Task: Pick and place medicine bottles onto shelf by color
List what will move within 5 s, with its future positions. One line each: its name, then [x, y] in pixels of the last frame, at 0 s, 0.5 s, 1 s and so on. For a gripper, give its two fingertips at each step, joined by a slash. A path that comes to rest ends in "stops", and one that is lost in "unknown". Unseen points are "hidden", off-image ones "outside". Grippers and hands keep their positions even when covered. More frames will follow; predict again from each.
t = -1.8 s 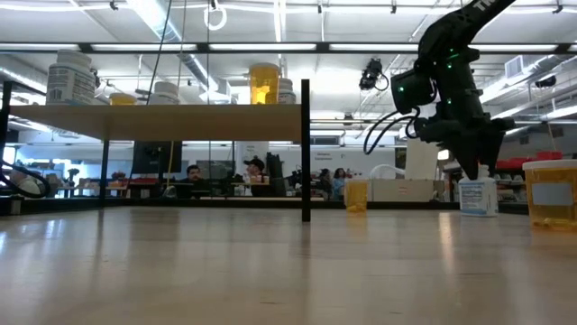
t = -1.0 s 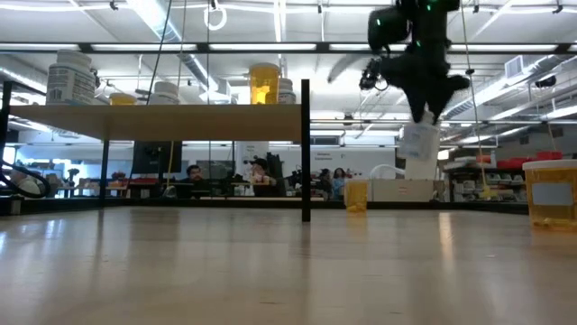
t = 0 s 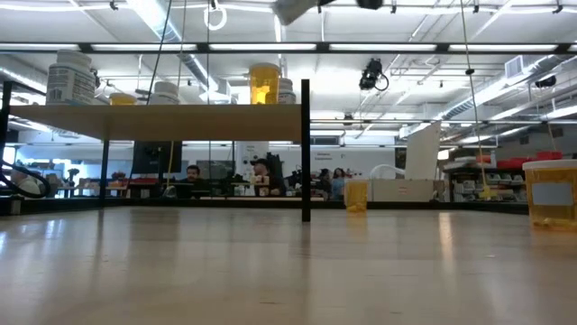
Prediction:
white medicine bottle with blue label: [298, 3] [242, 0] [241, 5] [238, 4] [228, 0] [220, 1] [219, 1] [218, 1] [219, 1] [220, 0] hidden
robot's right gripper: outside/[319, 2] outside outside/[262, 11] outside/[262, 2] outside outside outside outside outside outside outside

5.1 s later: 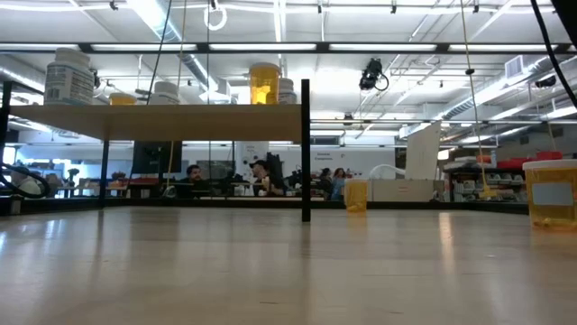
white medicine bottle with blue label: hidden hidden [193, 51] [198, 70] [205, 84] [212, 82] stops
robot's left gripper: outside [200, 13]/outside [189, 47]/[201, 37] [195, 80]/[210, 73] [200, 98]/[219, 91] [202, 87]/[226, 78] [212, 30]/[236, 27] outside outside [252, 36]/[252, 36] [241, 61]/[241, 61]

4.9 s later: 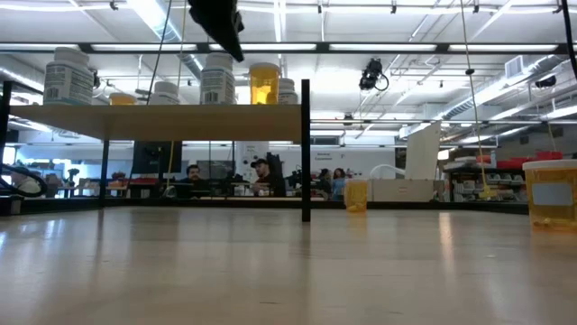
white medicine bottle with blue label: [217, 80] [210, 81] [203, 81] stops
robot's left gripper: [241, 60]/[241, 60] [237, 65]/[236, 65] [228, 69]/[228, 69] [236, 53]/[236, 52] outside outside outside outside outside stops
robot's right gripper: outside outside outside outside outside/[357, 4] [351, 59]/[370, 67] [356, 93]/[370, 100] [352, 97]/[362, 99] [359, 135]/[362, 140] [345, 159]/[348, 161] [349, 175]/[354, 174]

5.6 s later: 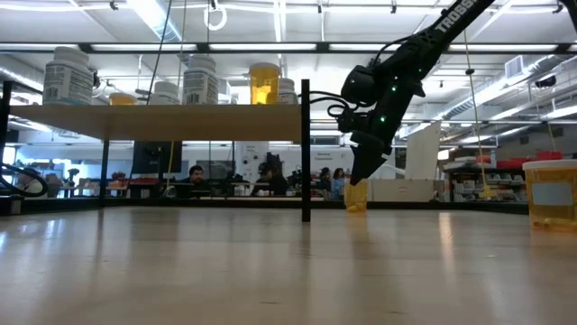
amber pill bottle with white cap: [356, 194] [356, 194] [363, 194] [387, 193] [398, 149] [377, 87] [311, 21] [251, 53] [259, 120] [276, 162] [294, 197]
robot's right gripper: [350, 182]/[358, 181] [351, 182]/[357, 181] [358, 180]/[365, 181] [384, 180]/[394, 183] [400, 148]/[417, 151] [379, 55]/[392, 78] outside/[330, 23] [248, 25]/[263, 57] [253, 78]/[264, 107] [277, 132]/[290, 152] [280, 131]/[294, 152]

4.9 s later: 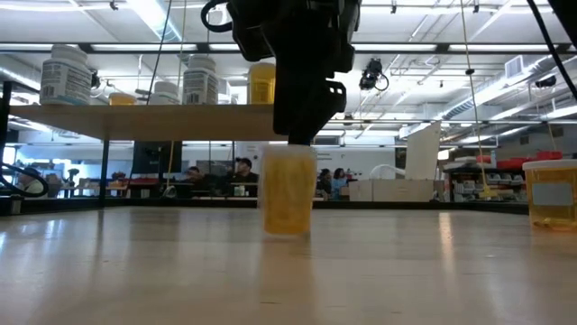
amber pill bottle with white cap: [288, 190] [314, 215] [321, 215] [325, 214] [325, 214] [325, 214] [325, 214] [308, 213] [322, 213] [331, 182] [344, 53]
robot's left gripper: outside outside outside outside outside [359, 126]/[282, 121] [342, 177]/[281, 184] [341, 210]/[271, 222] [353, 216]/[309, 233] [344, 198]/[326, 206] [354, 70]/[368, 50]
robot's right gripper: [279, 133]/[293, 153] [280, 92]/[299, 122] outside outside outside outside outside outside outside outside outside

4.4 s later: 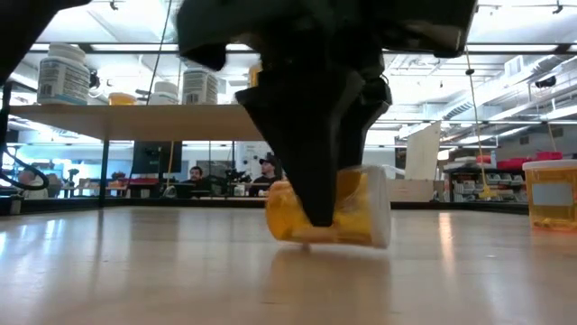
amber pill bottle with white cap: [328, 208] [341, 79] [349, 2] hidden hidden hidden [169, 19] [151, 59] [147, 89] [151, 92] [161, 99]
white medicine bottle with barcode: [64, 76] [65, 76] [66, 76] [66, 76] [66, 76] [66, 76] [66, 76] [66, 76] [71, 79] [76, 81] [76, 81]
robot's left gripper: [344, 211]/[324, 222] [355, 97]/[364, 82] outside outside outside outside [160, 23]/[180, 13] [146, 61]/[167, 57] [137, 90]/[160, 91] [137, 93]/[167, 93] [137, 94]/[172, 93]

